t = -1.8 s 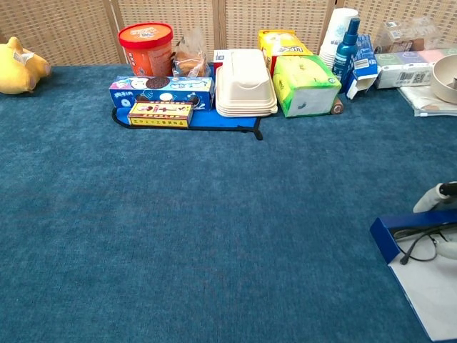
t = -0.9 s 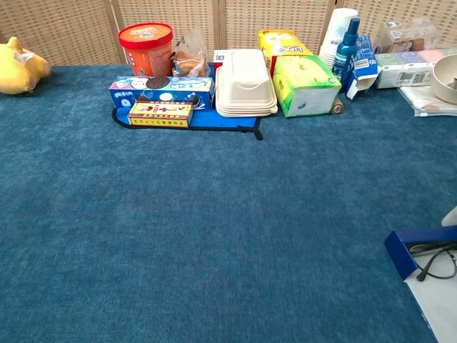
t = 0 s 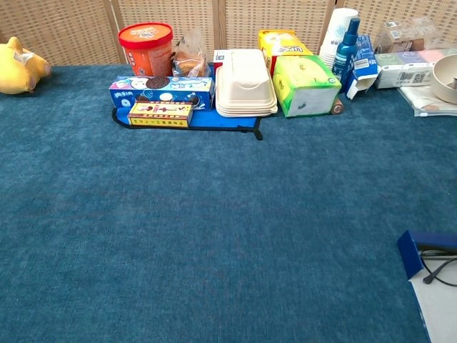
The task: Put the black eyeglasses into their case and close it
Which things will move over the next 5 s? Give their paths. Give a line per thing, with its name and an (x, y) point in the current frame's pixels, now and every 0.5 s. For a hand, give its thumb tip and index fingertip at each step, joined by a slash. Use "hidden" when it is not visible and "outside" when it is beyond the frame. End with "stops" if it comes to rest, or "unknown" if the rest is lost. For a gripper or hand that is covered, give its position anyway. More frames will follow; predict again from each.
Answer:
blue floral glasses case: (436, 279) (436, 281) (436, 282) (439, 288) stops
black eyeglasses: (440, 267) (441, 270) (441, 271) (445, 282) stops
robot hand: outside outside (456, 274)/(443, 236) (456, 272)/(447, 233) (456, 261)/(446, 218) outside outside outside outside outside outside

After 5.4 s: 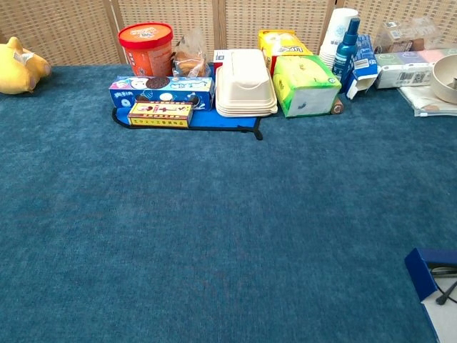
blue floral glasses case: (439, 289) (439, 289) (439, 289) (436, 287) (434, 284) (434, 283) (433, 283) (433, 282) (433, 280) (430, 271) (426, 254)
black eyeglasses: (446, 284) (446, 284) (445, 283) (442, 278) (441, 274) (441, 274) (441, 274) (441, 274) (441, 274) (437, 270) (432, 258)

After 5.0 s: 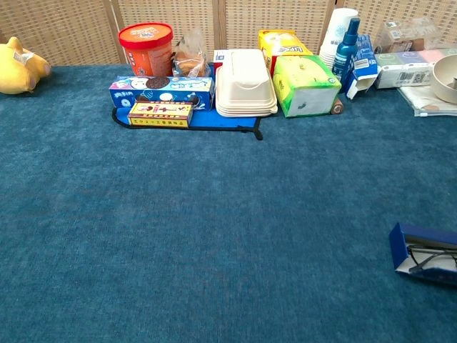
blue floral glasses case: (426, 254) (424, 242) (424, 242) stops
black eyeglasses: (432, 258) (426, 244) hidden hidden hidden hidden hidden hidden hidden hidden hidden
robot hand: outside outside outside outside outside outside outside outside (456, 256)/(451, 185) (456, 256)/(442, 210) (456, 256)/(437, 214)

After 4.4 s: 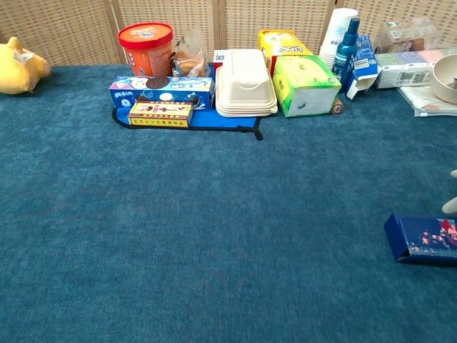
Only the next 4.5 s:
blue floral glasses case: (424, 239) (423, 239) (421, 238) (415, 222) (398, 180) (373, 175) (363, 181) stops
robot hand: (456, 256)/(443, 209) (456, 256)/(438, 213) (456, 256)/(432, 216) (454, 239)/(421, 197) (411, 195)/(385, 158) (377, 188)/(357, 154) (380, 183)/(354, 121) outside outside outside

